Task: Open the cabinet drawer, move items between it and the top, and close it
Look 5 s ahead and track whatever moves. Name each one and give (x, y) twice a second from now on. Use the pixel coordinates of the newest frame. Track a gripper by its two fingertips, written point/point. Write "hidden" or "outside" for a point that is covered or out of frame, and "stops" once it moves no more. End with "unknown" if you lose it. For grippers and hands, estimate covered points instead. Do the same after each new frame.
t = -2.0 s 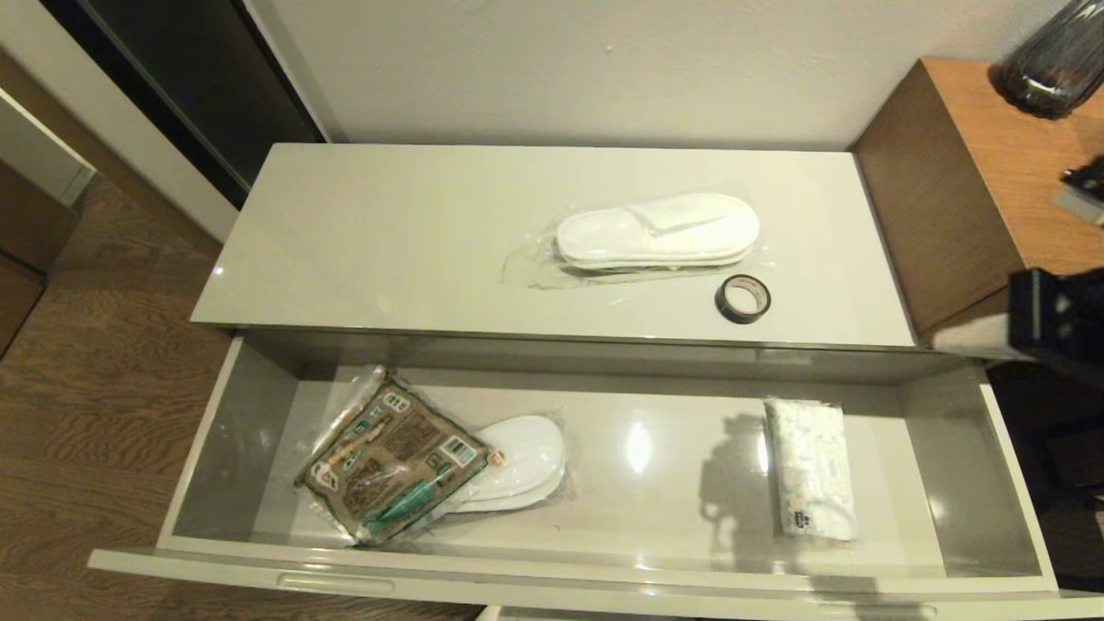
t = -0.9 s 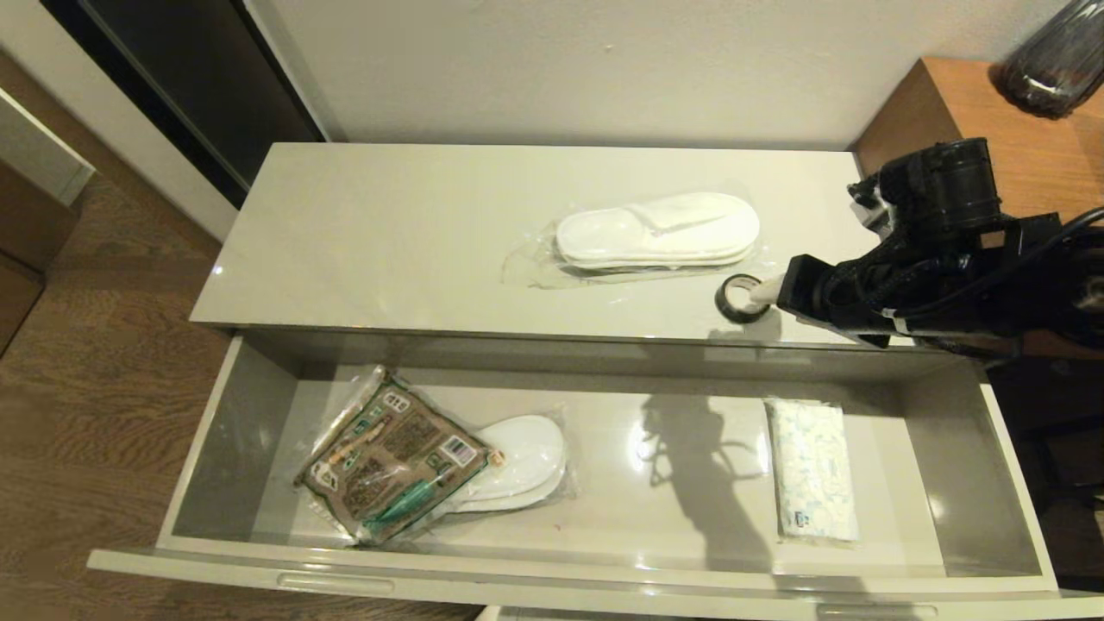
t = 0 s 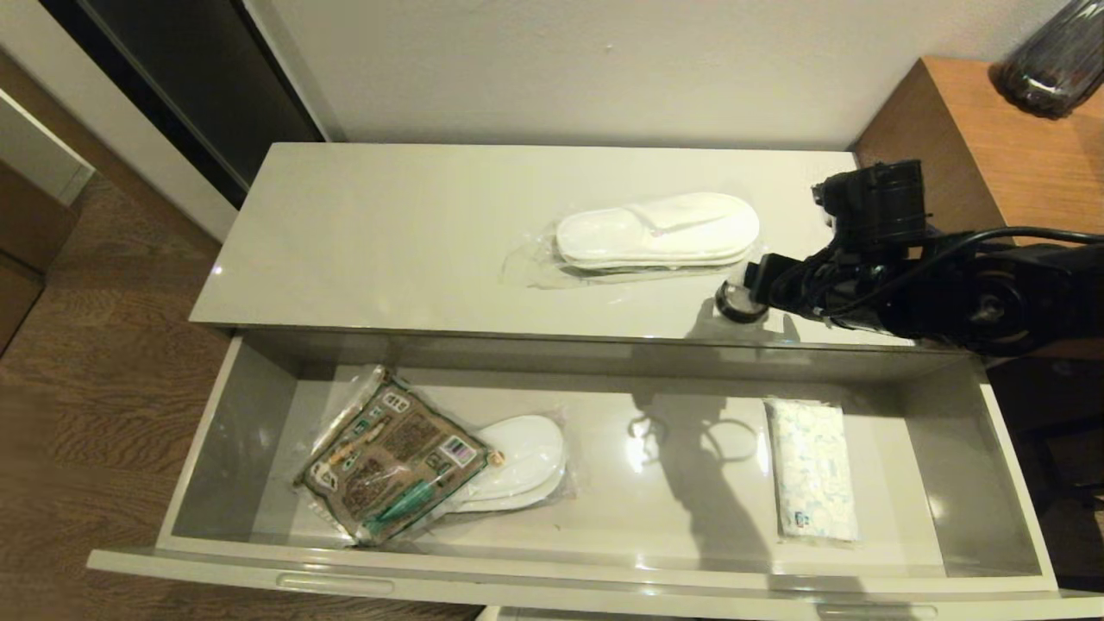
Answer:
dark tape roll: (743, 298) (743, 298) (743, 298) (743, 298) (748, 300) (768, 295) (790, 290) (805, 360) (821, 430) (793, 449) (759, 459)
robot's right gripper: (724, 270)/(796, 289) (707, 299)/(785, 308) (708, 291)/(787, 301) (707, 287)/(787, 299) (717, 290)/(772, 299) (724, 293)/(772, 300) (758, 284)/(811, 290) (781, 367)/(836, 370) (788, 434)/(843, 441) (753, 446)/(806, 452) (726, 452)/(772, 456)

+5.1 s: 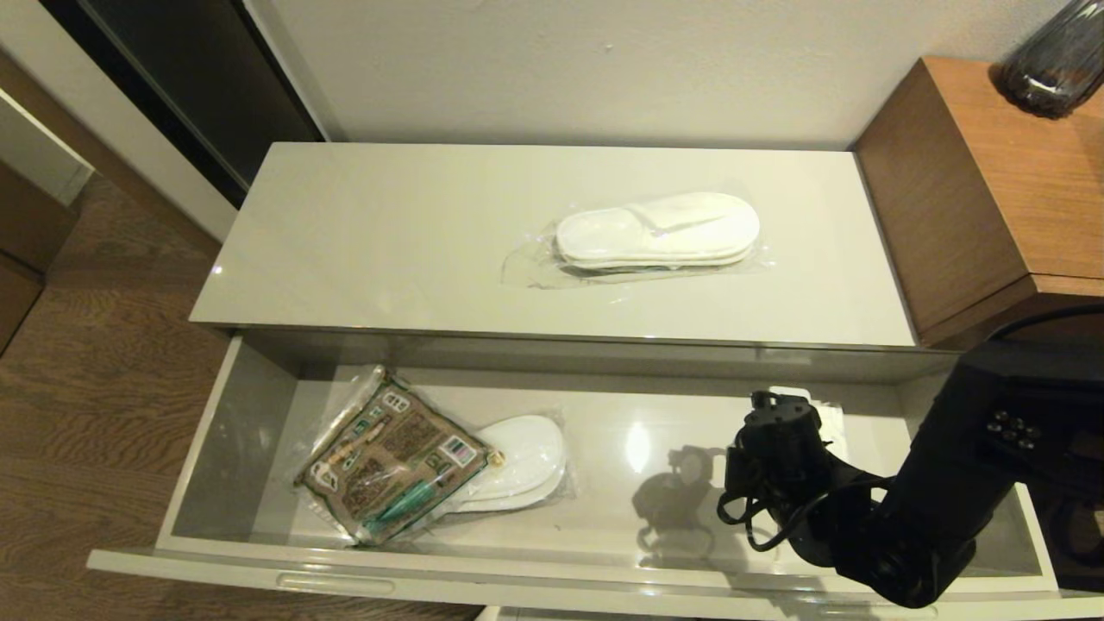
robot's right gripper: (726, 447)/(772, 451) (727, 441)/(771, 444) (726, 434)/(787, 440) (730, 416)/(805, 423) (802, 359)/(867, 365) outside outside stops

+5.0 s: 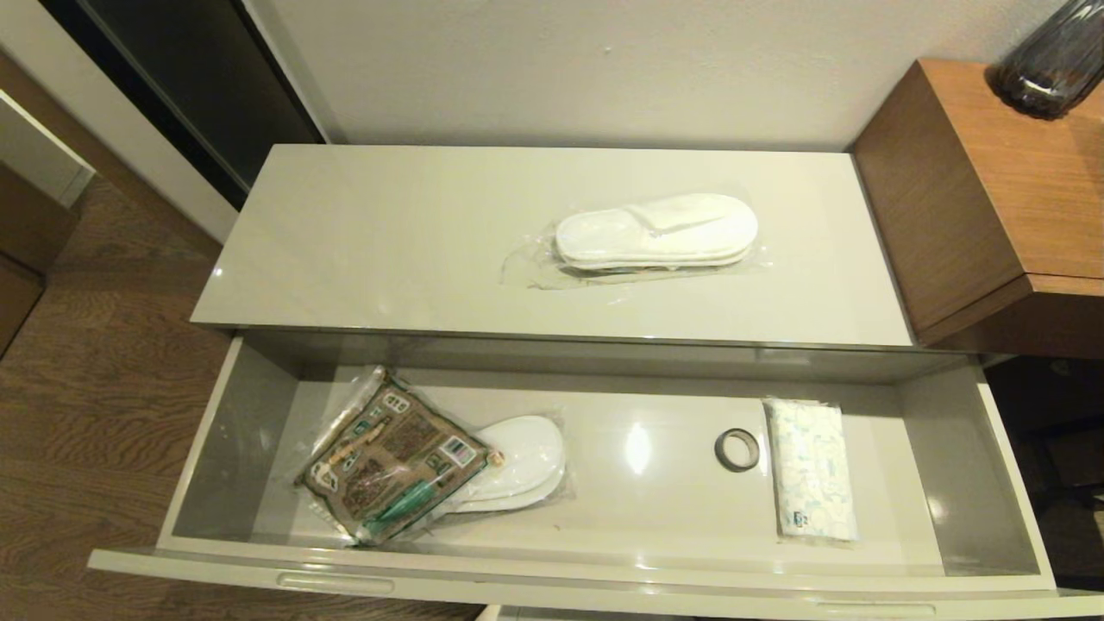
white slippers in plastic bag: (652, 235) (652, 235) (652, 235) (652, 235) (652, 235) (652, 235) (652, 235) (643, 228) (637, 224) (640, 215) (640, 212)
robot's right gripper: outside outside outside (839, 174)/(841, 172) (737, 255)/(740, 249) (694, 284)/(718, 239) (681, 271)/(717, 219) (666, 267)/(704, 221) (663, 266)/(690, 232) (683, 244)/(684, 242) (710, 207)/(712, 206)

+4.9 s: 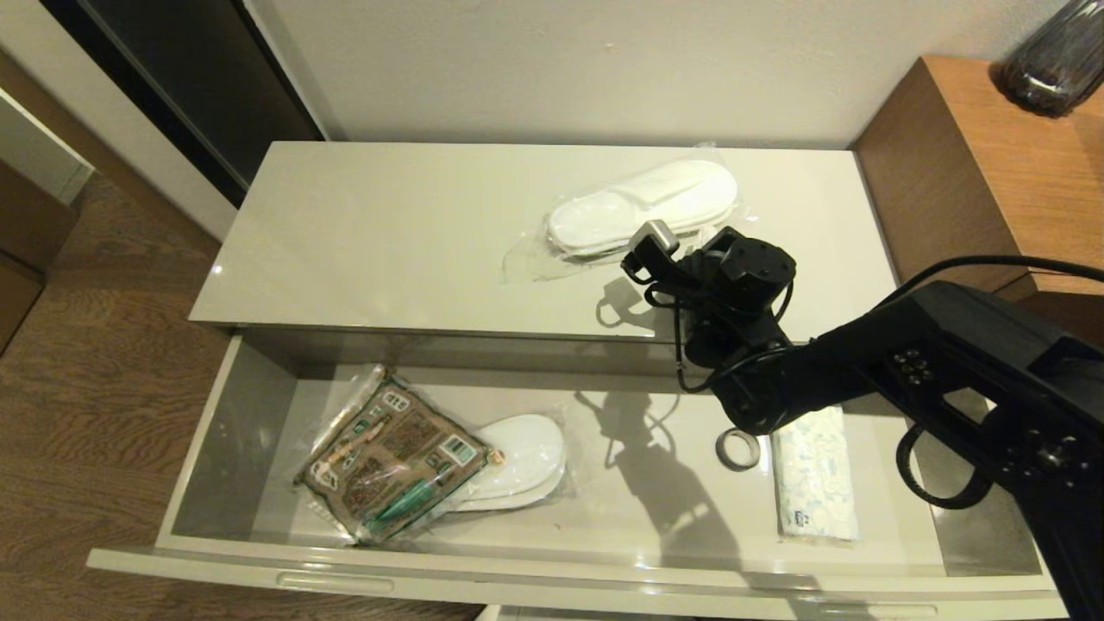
robot's right gripper: (698, 220)/(700, 218) (776, 157)/(779, 156) outside outside outside outside outside outside outside outside outside

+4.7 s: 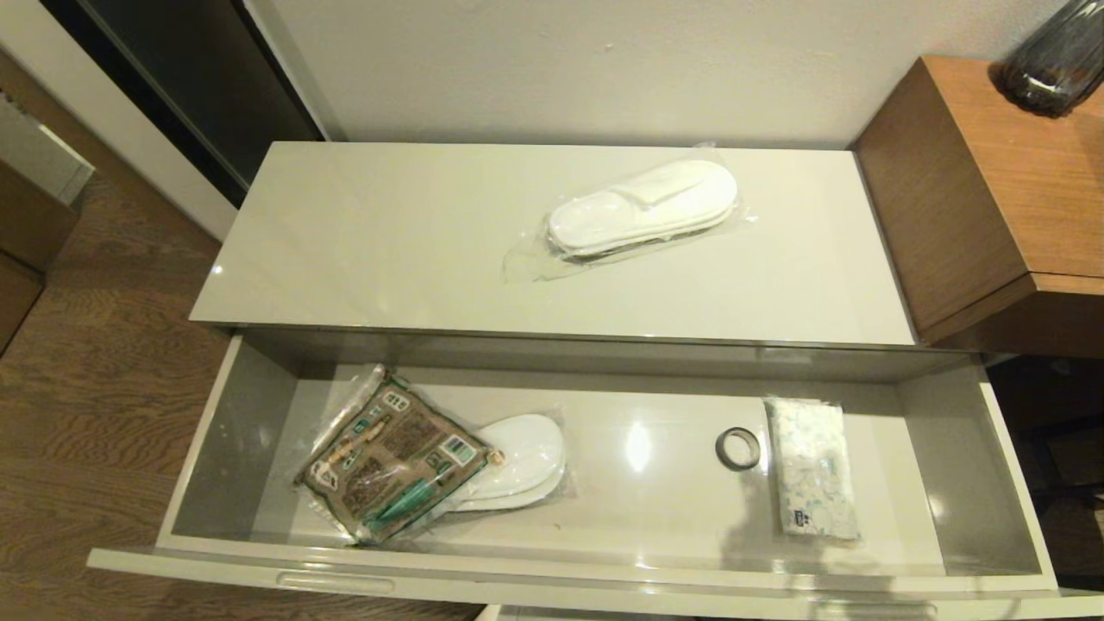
robot's right gripper: outside outside (1053, 298)/(1055, 299) (908, 258)/(910, 259) (789, 196)/(805, 209) (693, 219)/(738, 249) (697, 231)/(742, 270) (702, 231)/(740, 281) (691, 264)/(726, 311) (673, 278)/(706, 321) (667, 292)/(706, 327)

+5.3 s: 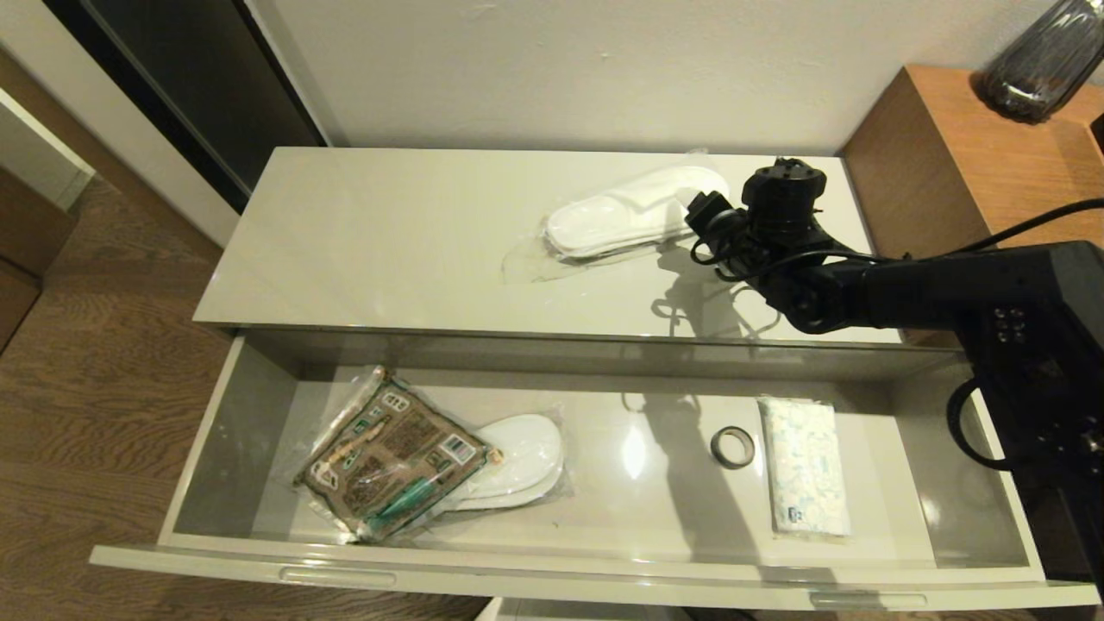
white slippers in plastic bag: (635, 214) (627, 211) (626, 210) (625, 210) (608, 210) (616, 217) stops
robot's right gripper: (664, 263)/(700, 296) (647, 251)/(682, 280) (642, 252)/(679, 282) (642, 254)/(673, 280) (633, 268)/(653, 283) (656, 311)/(682, 325) (726, 349)/(728, 349) (748, 286)/(754, 287) (673, 221)/(728, 214) (618, 237)/(684, 219) (599, 279)/(648, 263)

